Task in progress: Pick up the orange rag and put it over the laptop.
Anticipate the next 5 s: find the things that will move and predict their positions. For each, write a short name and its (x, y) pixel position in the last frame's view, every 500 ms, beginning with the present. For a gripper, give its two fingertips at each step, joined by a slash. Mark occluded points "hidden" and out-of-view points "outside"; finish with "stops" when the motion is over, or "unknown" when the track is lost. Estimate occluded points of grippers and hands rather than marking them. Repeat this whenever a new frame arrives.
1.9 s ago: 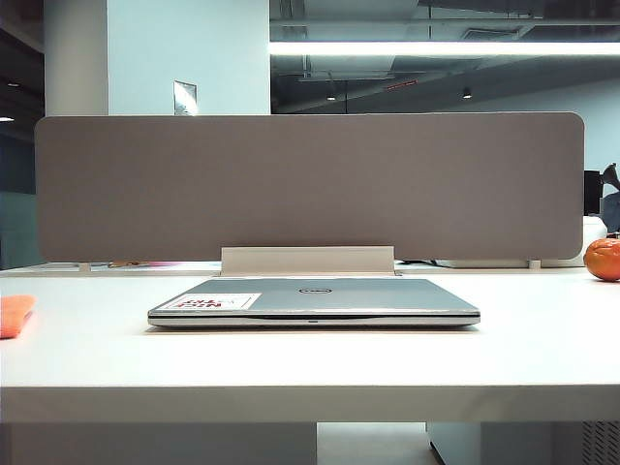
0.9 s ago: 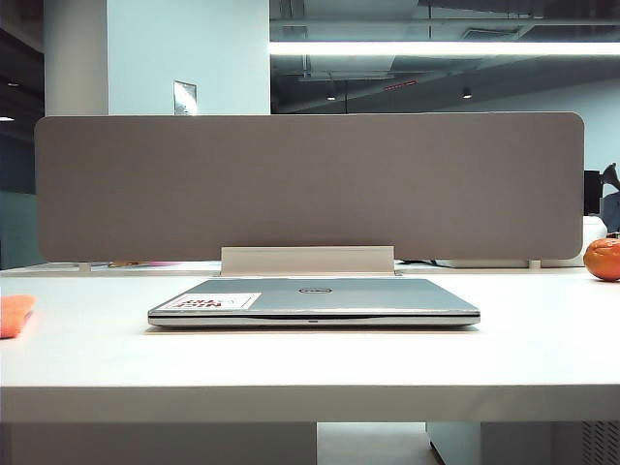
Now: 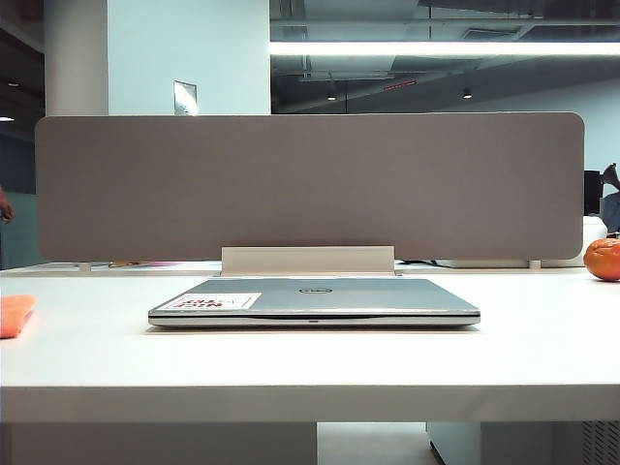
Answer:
orange rag: (14, 315) (14, 315) (14, 315) (14, 315) (12, 311) (41, 305) (106, 202) (220, 184) (291, 209) (297, 241) (287, 270)
robot's left gripper: outside outside outside outside outside outside (83, 142)/(87, 138) (200, 120)/(204, 116) (291, 135)/(293, 130) (289, 198)/(292, 194) (240, 261)/(245, 258)

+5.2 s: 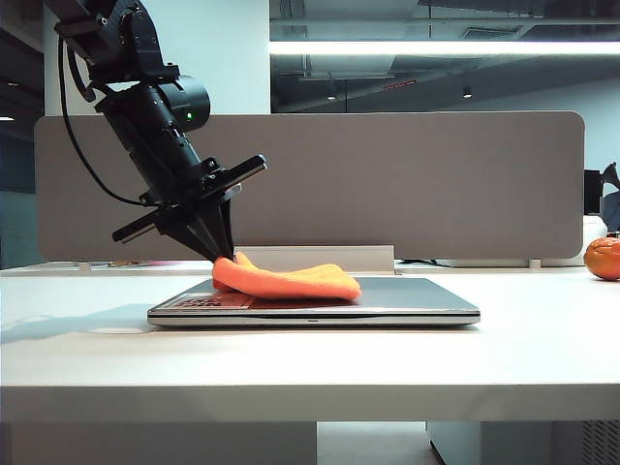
orange rag: (284, 280) (271, 278) (270, 277) (270, 284) stops
robot's left gripper: (229, 270)/(234, 267) (190, 284)/(227, 271) (182, 247)/(249, 226) (189, 243)/(256, 216) (171, 158)/(175, 157) (131, 97)/(136, 97) (69, 97)/(75, 96) outside outside outside outside

